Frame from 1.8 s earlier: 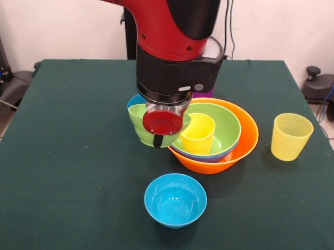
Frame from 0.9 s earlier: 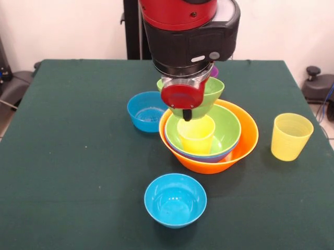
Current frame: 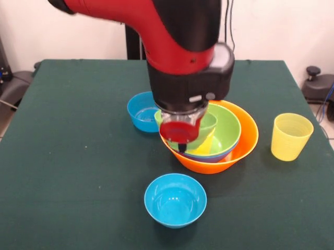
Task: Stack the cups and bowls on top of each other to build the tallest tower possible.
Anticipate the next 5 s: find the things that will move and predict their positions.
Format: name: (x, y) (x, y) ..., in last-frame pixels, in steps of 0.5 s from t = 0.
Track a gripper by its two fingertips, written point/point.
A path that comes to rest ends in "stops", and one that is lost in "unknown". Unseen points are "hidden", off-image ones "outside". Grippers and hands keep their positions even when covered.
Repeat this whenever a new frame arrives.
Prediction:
small green bowl: (186, 128) (188, 133) (193, 130) (196, 122) (197, 108) (199, 104) (199, 101) (198, 98) (195, 103) (189, 118) (187, 123)
gripper: (180, 146)/(180, 146) (186, 154)/(186, 154) (188, 152)/(188, 152) (190, 143)/(190, 143) (192, 125)/(192, 125) (194, 122)/(194, 122) (193, 119)/(193, 119) (191, 115)/(191, 115) (190, 117)/(190, 117) (183, 133)/(183, 133) (180, 142)/(180, 142)

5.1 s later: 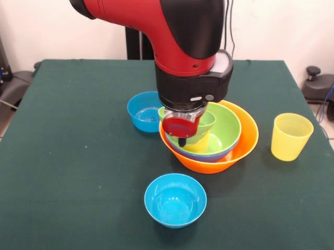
small green bowl: (187, 124) (187, 121) (189, 116) (198, 115) (212, 111) (218, 98) (222, 82) (226, 67) (217, 73) (210, 78) (211, 78)
gripper: (180, 142)/(180, 142) (181, 139)/(181, 139) (181, 133)/(181, 133) (193, 131)/(193, 131) (207, 129)/(207, 129) (210, 123)/(210, 123) (219, 94)/(219, 94) (221, 84)/(221, 84) (211, 91)/(211, 91) (206, 96)/(206, 96) (206, 96)/(206, 96)

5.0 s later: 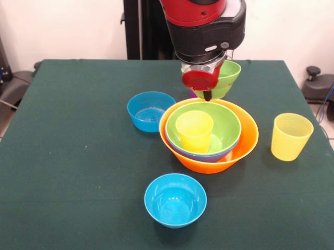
small green bowl: (211, 78) (200, 76) (179, 74) (165, 76) (160, 79) (157, 82) (160, 83) (167, 85) (169, 90) (175, 99) (186, 104)
gripper: (206, 96)/(206, 96) (195, 93)/(195, 93) (169, 90)/(169, 90) (157, 92)/(157, 92) (154, 96)/(154, 96) (151, 98)/(151, 98) (153, 100)/(153, 100) (161, 101)/(161, 101) (161, 108)/(161, 108) (169, 116)/(169, 116) (182, 123)/(182, 123)

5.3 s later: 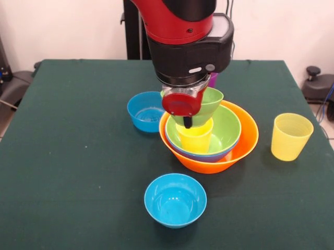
small green bowl: (192, 106) (197, 106) (202, 106) (202, 107) (204, 108) (204, 109) (197, 136) (198, 136) (197, 149) (190, 187) (174, 185)
glossy blue bowl: (175, 201) (175, 201) (175, 201) (175, 201) (175, 201) (175, 201) (175, 201) (175, 201) (178, 200) (182, 198) (174, 193)
gripper: (186, 124)/(186, 124) (192, 124)/(192, 124) (197, 125)/(197, 125) (197, 125)/(197, 125) (198, 126)/(198, 126) (198, 128)/(198, 128) (196, 139)/(200, 120) (197, 138)/(201, 120) (199, 115)/(202, 96) (194, 76)/(194, 76) (187, 69)/(187, 69)

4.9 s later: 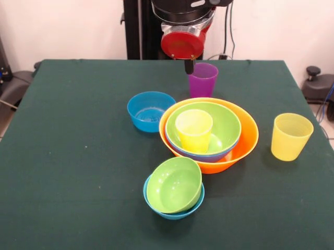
gripper: (187, 69)/(187, 69) (172, 68)/(172, 68) (133, 88)/(133, 88) (105, 120)/(105, 120) (104, 151)/(104, 151) (104, 132)/(104, 132) (108, 46)/(108, 46) (75, 56)/(75, 56) (96, 101)/(96, 101) (119, 110)/(119, 110) (124, 121)/(124, 121)

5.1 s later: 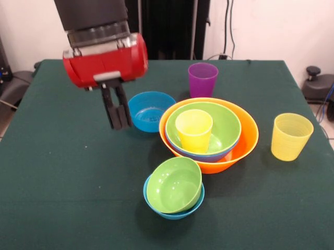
small green bowl: (174, 185) (174, 185) (174, 185) (174, 185) (174, 189) (173, 199) (171, 204) (170, 199) (171, 193) stops
glossy blue bowl: (174, 193) (174, 193) (174, 193) (174, 193) (174, 193) (173, 201) (171, 205) (170, 201) (171, 197) stops
gripper: (126, 127)/(126, 127) (154, 183)/(154, 183) (182, 197)/(158, 200) (188, 197)/(164, 201) (196, 205)/(172, 208) (204, 219)/(182, 220) (204, 224)/(183, 225) (203, 225)/(182, 225) (189, 199)/(167, 197) (168, 153)/(145, 150) (167, 156)/(144, 151)

